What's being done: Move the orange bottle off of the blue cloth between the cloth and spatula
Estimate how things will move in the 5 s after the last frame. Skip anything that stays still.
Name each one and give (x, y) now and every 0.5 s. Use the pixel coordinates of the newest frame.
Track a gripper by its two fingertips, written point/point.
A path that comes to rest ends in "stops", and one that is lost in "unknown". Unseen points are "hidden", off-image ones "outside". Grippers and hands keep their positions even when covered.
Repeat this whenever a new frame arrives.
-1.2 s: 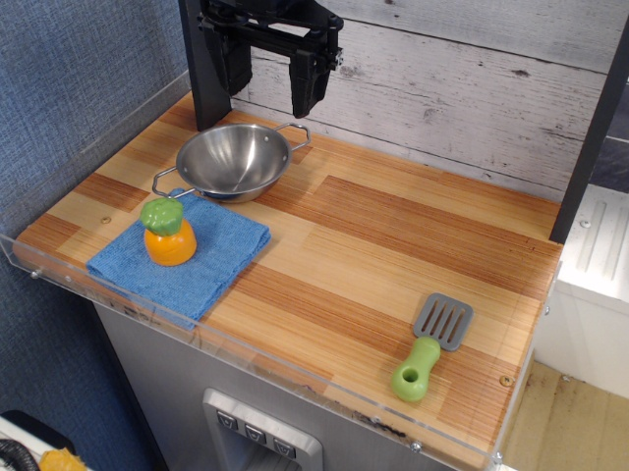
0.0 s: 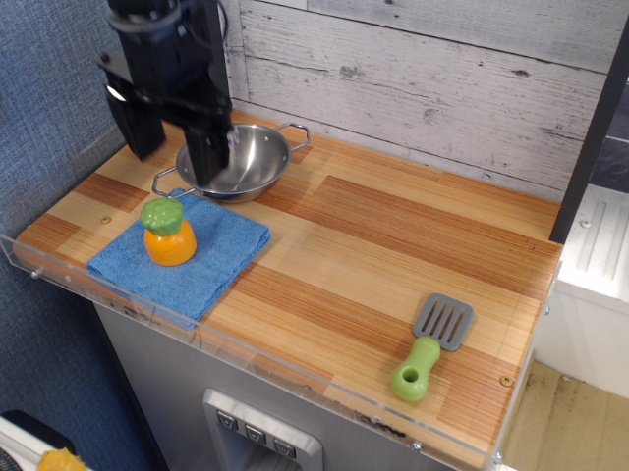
orange bottle with green top: (169, 233) (169, 233) (170, 234) (172, 202) (176, 148) (287, 169) (295, 221) (302, 272) (313, 291) stops
black robot gripper: (143, 157)/(205, 184) (133, 207)/(182, 229) (130, 227)/(167, 245) (131, 195)/(168, 212) (131, 139)/(171, 155) (244, 158)/(289, 174) (253, 210)/(296, 229) (262, 261)/(304, 283) (272, 281)/(319, 307) (263, 266)/(327, 300) (213, 166)/(290, 199)

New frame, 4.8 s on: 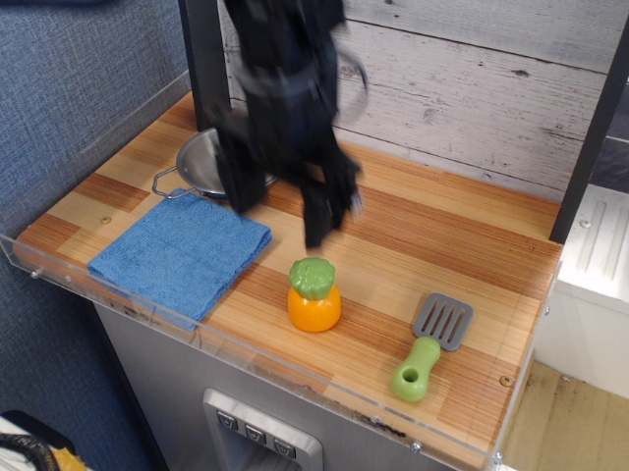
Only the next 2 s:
black robot gripper: (243, 212)/(313, 246) (208, 160)/(285, 191) (200, 149)/(276, 178) stops

